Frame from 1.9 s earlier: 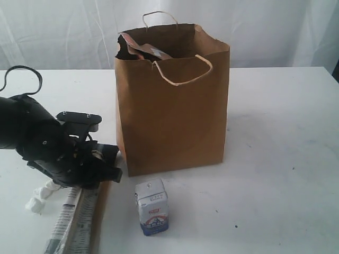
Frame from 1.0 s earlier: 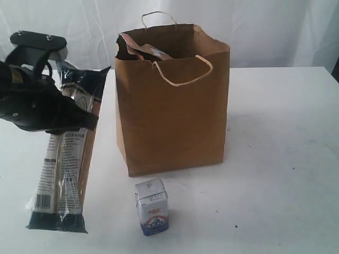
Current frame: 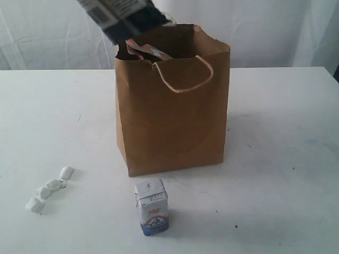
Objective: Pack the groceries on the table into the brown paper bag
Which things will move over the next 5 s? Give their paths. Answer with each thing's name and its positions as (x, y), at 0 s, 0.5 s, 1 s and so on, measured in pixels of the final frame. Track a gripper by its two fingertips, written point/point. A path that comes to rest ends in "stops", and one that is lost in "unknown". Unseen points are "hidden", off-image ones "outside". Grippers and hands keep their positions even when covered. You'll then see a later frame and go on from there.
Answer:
long dark blue spaghetti packet: (109, 3) (163, 3) (171, 5) (177, 9) (191, 21) (196, 36) (198, 48) (197, 63) (190, 61) (183, 65) (179, 72)

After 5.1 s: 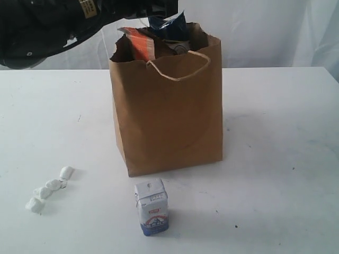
robot's right gripper: outside outside outside outside outside outside outside outside (212, 187)/(212, 187) (136, 185)/(156, 161) (128, 206)/(158, 183)

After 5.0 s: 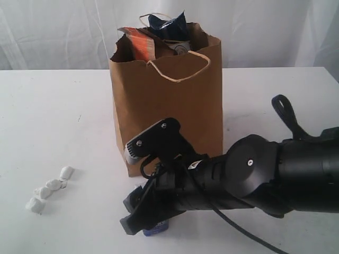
small white and blue carton: (152, 207) (145, 222) (142, 180) (155, 98) (201, 18) (234, 10) (225, 10) (217, 9) (207, 7) (196, 24) (185, 41)
robot's right gripper: (128, 206)/(158, 183) (125, 212)/(152, 192) (124, 169)/(154, 153) (137, 59)/(172, 57) outside outside outside outside outside outside outside

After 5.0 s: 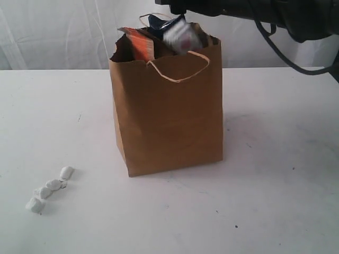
robot's right gripper: outside outside outside (334, 29)/(335, 29) (330, 132)/(330, 132) outside outside outside outside outside outside

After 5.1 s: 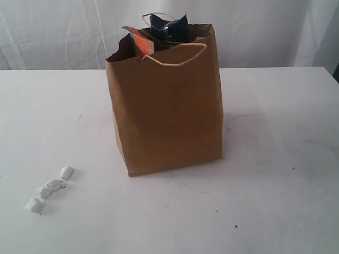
robot's left gripper: outside outside outside (20, 202)/(23, 203) outside outside outside/(24, 114) (56, 135)/(72, 143) (50, 139)/(68, 156) (42, 148)/(62, 162) (41, 161)/(50, 166)

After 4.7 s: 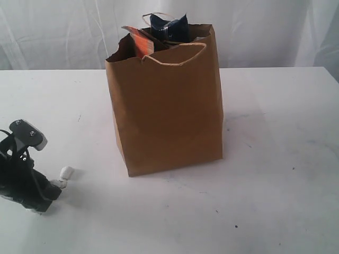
white marshmallow: (53, 185) (55, 177) (57, 170) (58, 162) (73, 136) hidden (120, 13) (121, 19) (121, 23) hidden hidden
white marshmallow: hidden hidden hidden hidden (73, 129) (81, 56) (102, 23) (114, 38) hidden hidden hidden
robot's left gripper: (35, 157)/(56, 171) (45, 163)/(48, 165) (42, 141)/(45, 142) (42, 141)/(45, 143) (50, 140)/(53, 140) (75, 36)/(77, 35) outside (121, 30)/(122, 31) (118, 28)/(125, 32) (119, 35)/(126, 41) (114, 18)/(121, 22)

